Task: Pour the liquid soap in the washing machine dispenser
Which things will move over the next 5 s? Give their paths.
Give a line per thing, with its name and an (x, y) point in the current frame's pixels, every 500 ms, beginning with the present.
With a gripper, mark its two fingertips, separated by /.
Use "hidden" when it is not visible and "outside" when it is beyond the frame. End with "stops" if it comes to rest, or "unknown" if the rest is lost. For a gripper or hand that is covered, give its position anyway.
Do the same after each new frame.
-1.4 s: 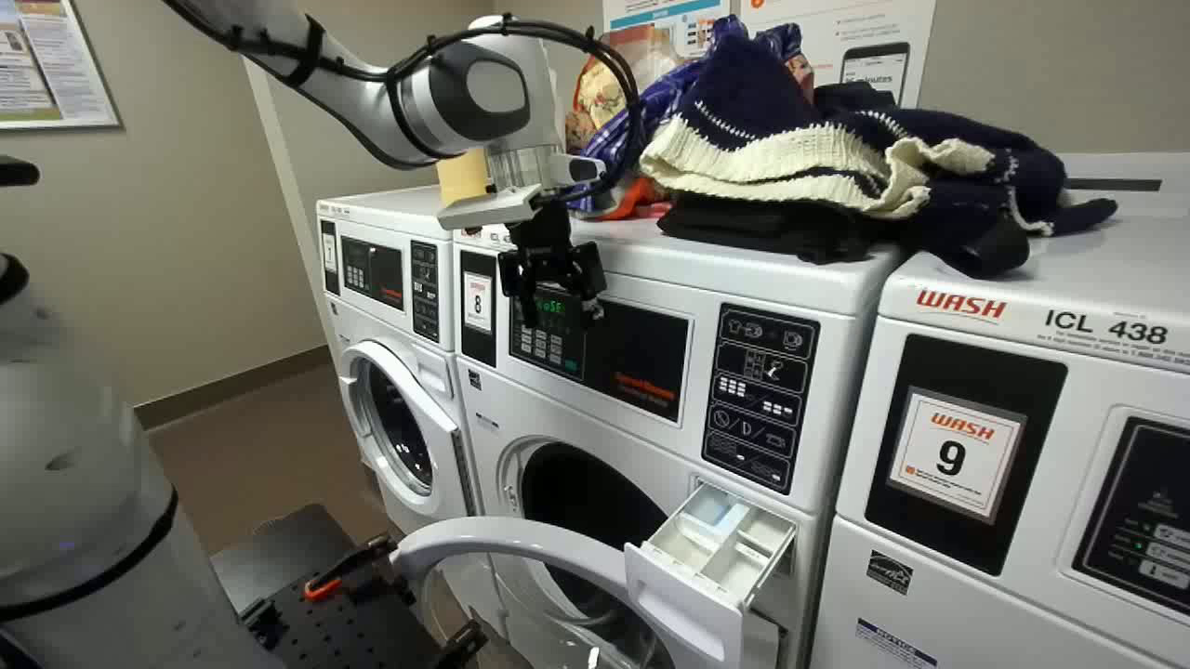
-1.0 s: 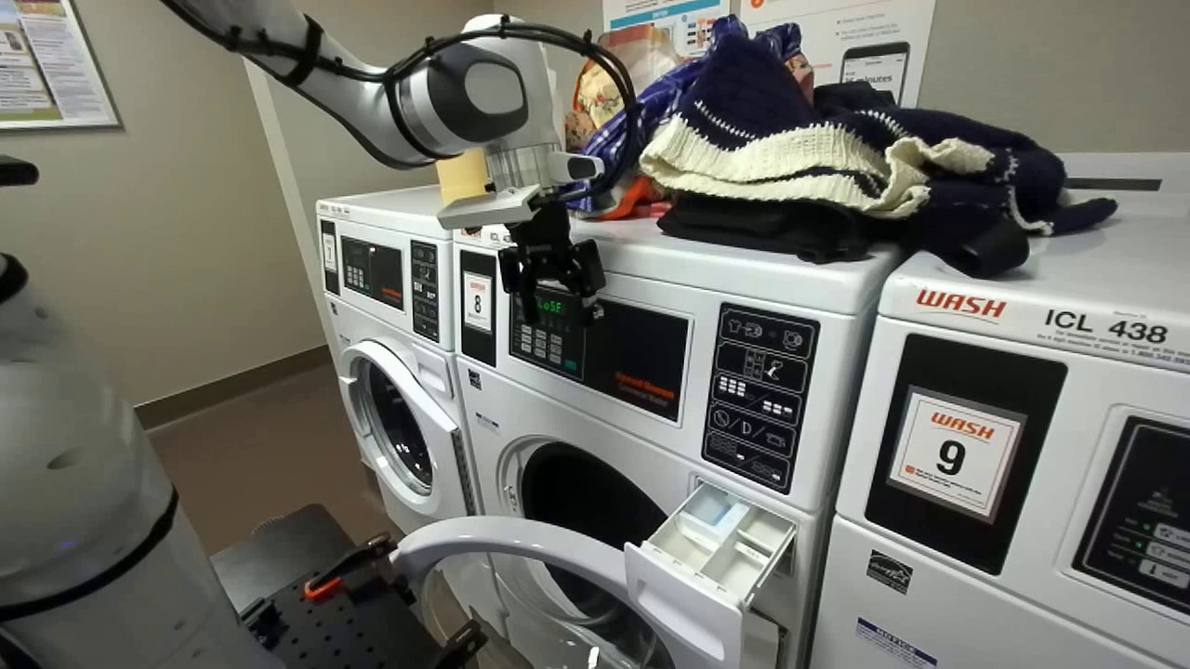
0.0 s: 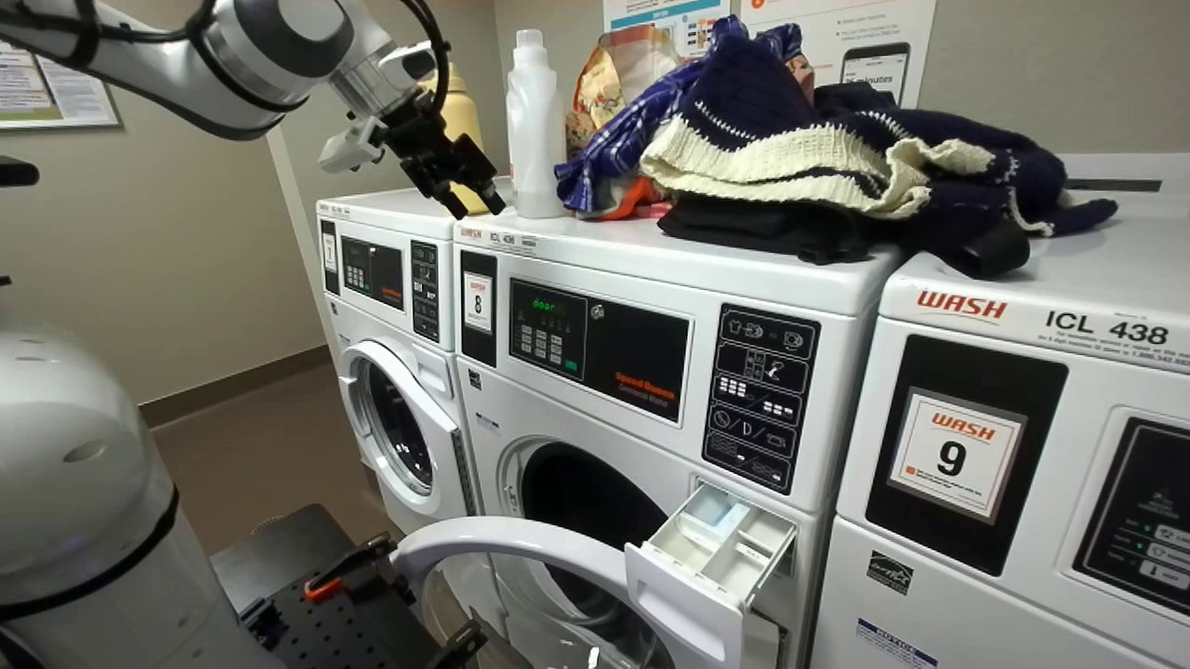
gripper: (500, 210)/(465, 215) (508, 183)/(477, 186) (521, 170)/(494, 170) (535, 161)/(512, 157) (534, 134)/(512, 132) (549, 119)/(528, 121) (558, 116)/(538, 120) (569, 110)/(548, 117) (574, 110)/(560, 116) stops

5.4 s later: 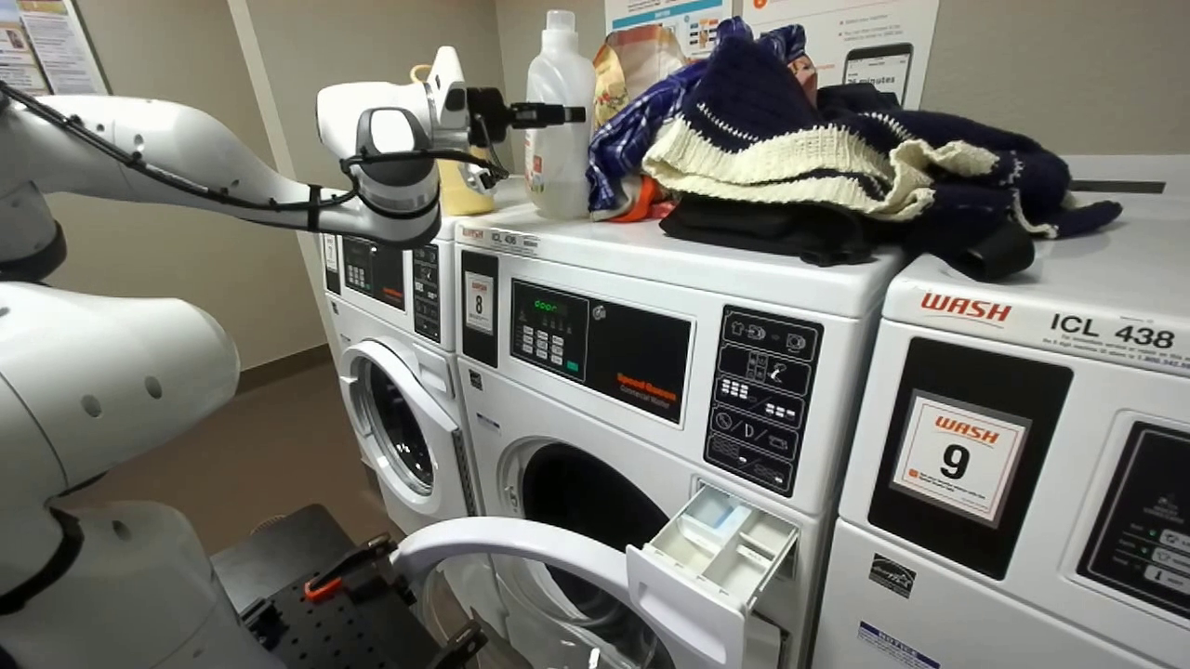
translucent white detergent bottle: (562, 125) (559, 83) (599, 74) (649, 59) (670, 64) (693, 108) (712, 164) (703, 254) (688, 334) (684, 399) (684, 479)
gripper: (579, 111)/(574, 112) (576, 65)/(571, 65) (615, 51)/(610, 53) (673, 26)/(667, 31) (697, 4)/(690, 12) (721, 58)/(714, 66) (738, 104)/(730, 113) (742, 190)/(731, 199) (733, 249)/(722, 262) (744, 273)/(729, 291) (762, 323)/(744, 344)

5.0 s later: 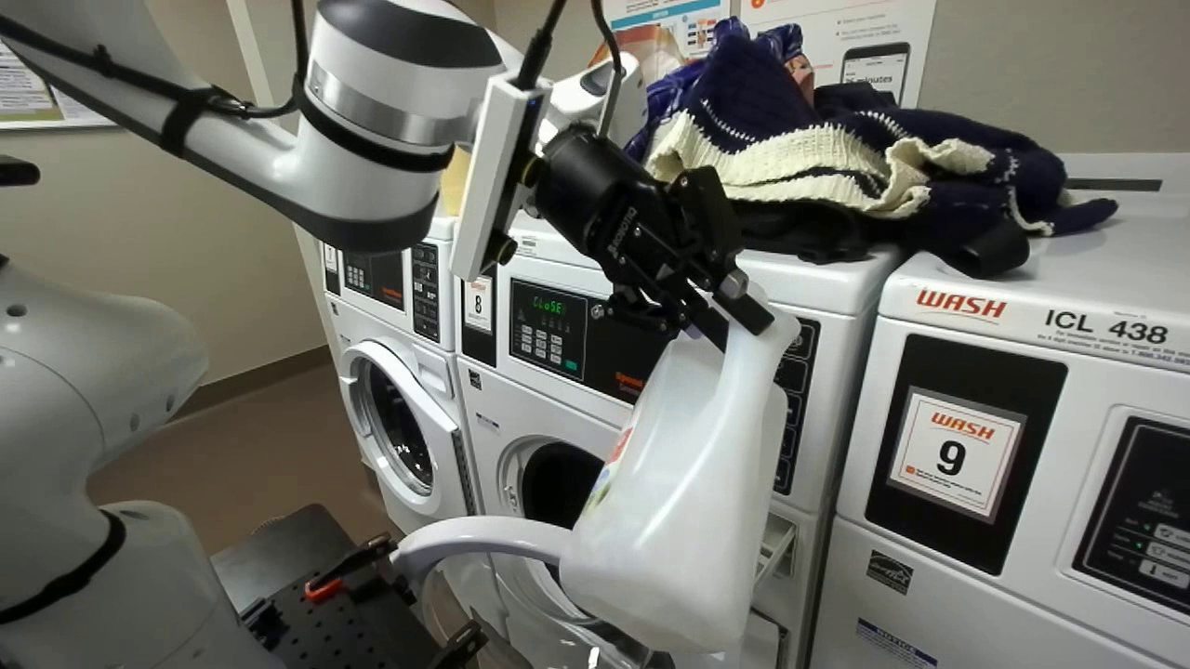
translucent white detergent bottle: (684, 479) (673, 531) (675, 568) (704, 584) (757, 579) (820, 573) (838, 556) (851, 542) (863, 529) (874, 516) (881, 505)
gripper: (762, 323)/(744, 344) (752, 389)/(731, 406) (753, 420)/(730, 437) (769, 410)/(746, 429) (796, 416)/(775, 434) (829, 416)/(810, 434) (830, 401)/(811, 417) (824, 386)/(806, 401) (826, 387)/(809, 401) (833, 386)/(818, 400) (837, 383)/(822, 396)

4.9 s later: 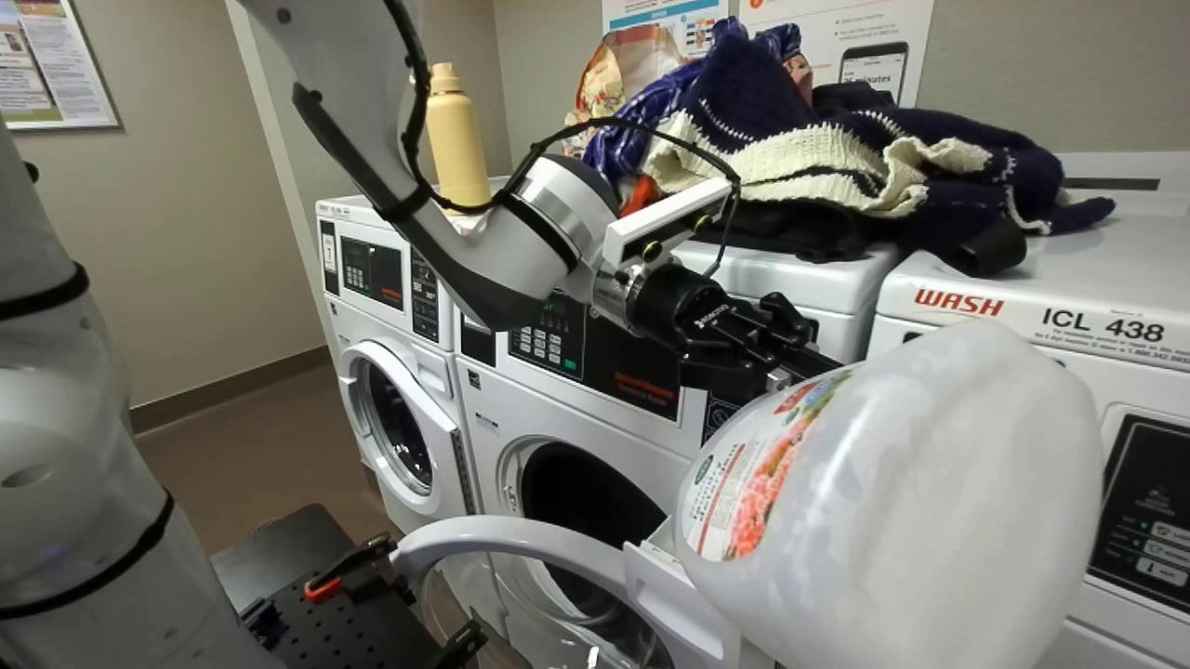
translucent white detergent bottle: (881, 505) (881, 505) (867, 479) (852, 452) (825, 399) (765, 281) (700, 167) (638, 92) (614, 74) (602, 94) (590, 113)
gripper: (836, 383)/(822, 397) (837, 382)/(822, 395) (842, 360)/(827, 376) (840, 309)/(824, 329) (811, 248)/(795, 269) (769, 149)/(754, 173) (706, 45)/(695, 69) outside outside (644, 27)/(634, 35) (632, 65)/(621, 69)

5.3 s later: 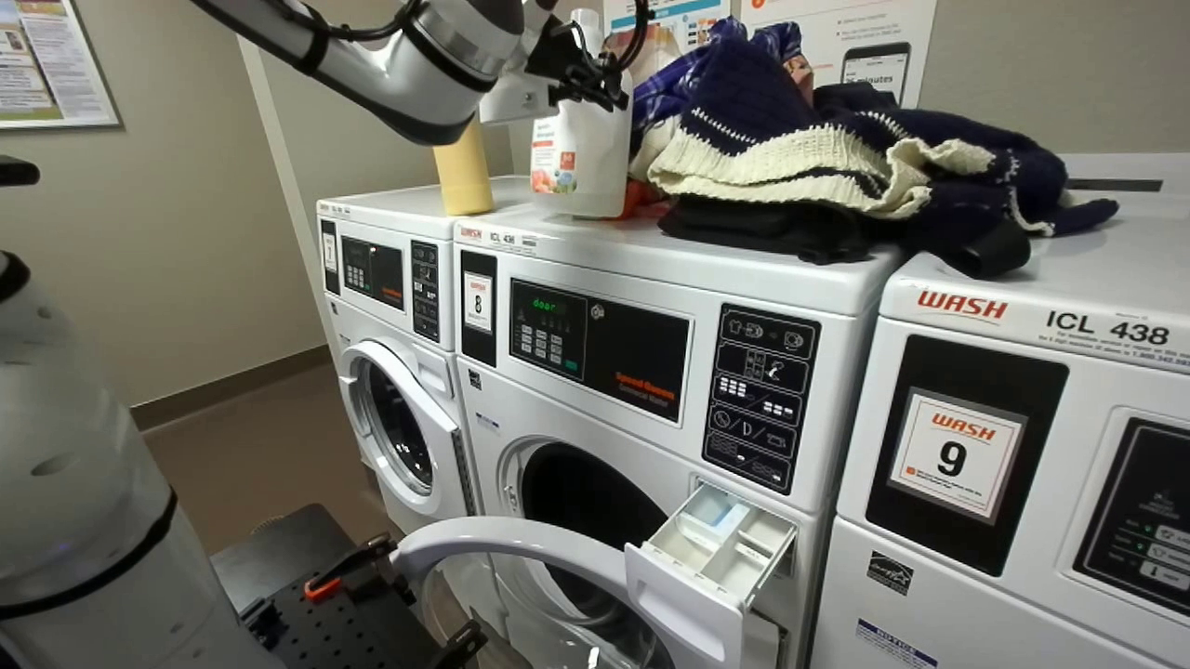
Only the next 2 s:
gripper: (622, 101)/(612, 103) (636, 85)/(620, 88) (639, 50)/(597, 60) (629, 45)/(584, 59) (622, 30)/(579, 47)

